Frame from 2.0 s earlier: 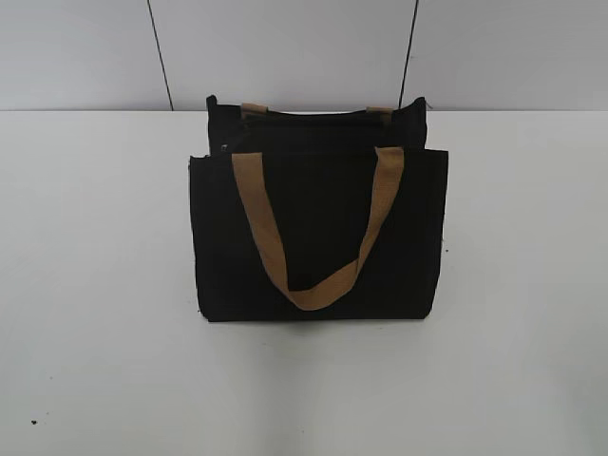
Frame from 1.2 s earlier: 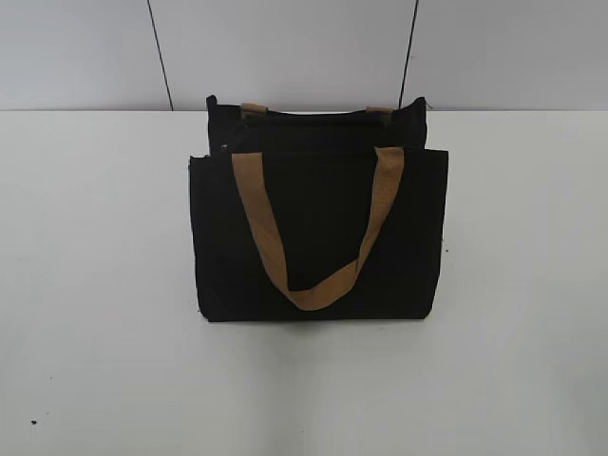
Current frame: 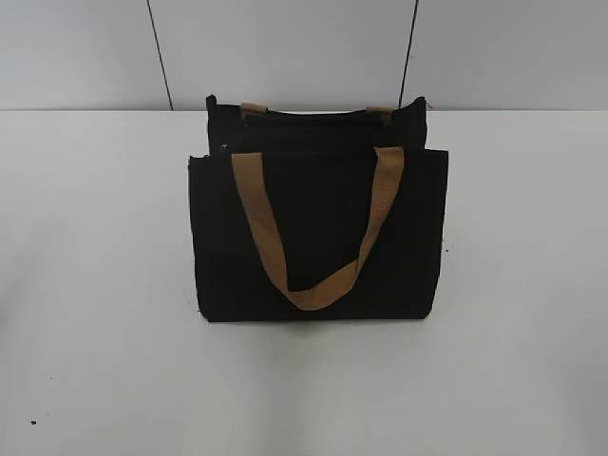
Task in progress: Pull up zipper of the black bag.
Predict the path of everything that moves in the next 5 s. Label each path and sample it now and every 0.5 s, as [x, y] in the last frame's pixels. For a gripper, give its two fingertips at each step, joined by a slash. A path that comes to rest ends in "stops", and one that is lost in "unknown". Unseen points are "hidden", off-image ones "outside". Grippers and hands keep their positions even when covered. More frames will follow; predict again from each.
robot's left gripper: outside [42, 159]/[76, 167] [178, 223]/[192, 239] [216, 215]/[225, 232] [239, 215]/[241, 218] [188, 169]/[190, 171] [145, 113]/[147, 115] [157, 115]/[159, 116] [150, 97]/[152, 98] [152, 86]/[154, 88] [154, 83]/[156, 85]
robot's right gripper: outside outside outside outside outside outside outside outside [602, 149]/outside [351, 88]/[402, 98] [177, 108]/[218, 119]

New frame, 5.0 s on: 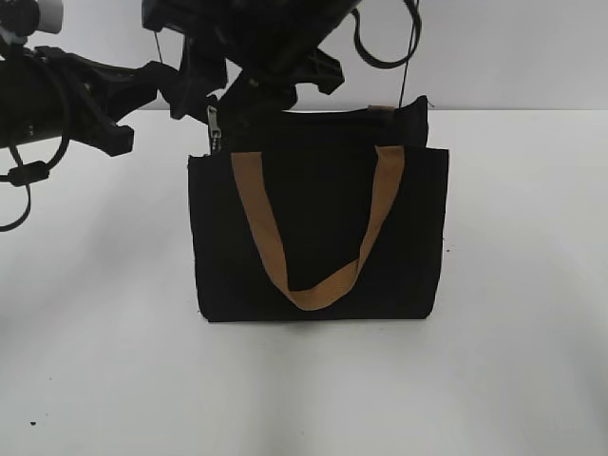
black tote bag with tan handles: [316, 212] [316, 212] [315, 211] [314, 210] [314, 209] [317, 213] [317, 213] [312, 209] [310, 210] [308, 209] [303, 211]
robot's left gripper: [154, 83]/[156, 85] [159, 83]/[161, 85] [162, 78]/[164, 80] [163, 74]/[165, 75] [170, 75]/[172, 76] [164, 84]/[166, 86] [142, 112]/[144, 114] [129, 121]/[131, 122] [129, 120]/[131, 121] [126, 122]/[129, 123] [84, 183]/[101, 187]
robot's right gripper: [175, 112]/[214, 122] [191, 141]/[224, 148] [202, 147]/[228, 155] [191, 152]/[218, 160] [207, 138]/[215, 141] [216, 145]/[216, 145] [246, 143]/[247, 143] [307, 141]/[308, 141] [398, 113]/[398, 113] [414, 105]/[414, 105] [410, 106]/[436, 95]

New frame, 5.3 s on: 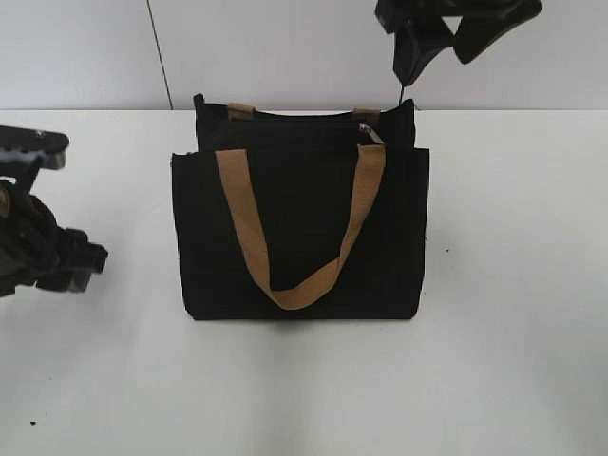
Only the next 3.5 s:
robot's left gripper: [45, 281]/[89, 288] outside/[12, 435] outside stops
robot's right gripper: [408, 81]/[461, 61] outside outside stops

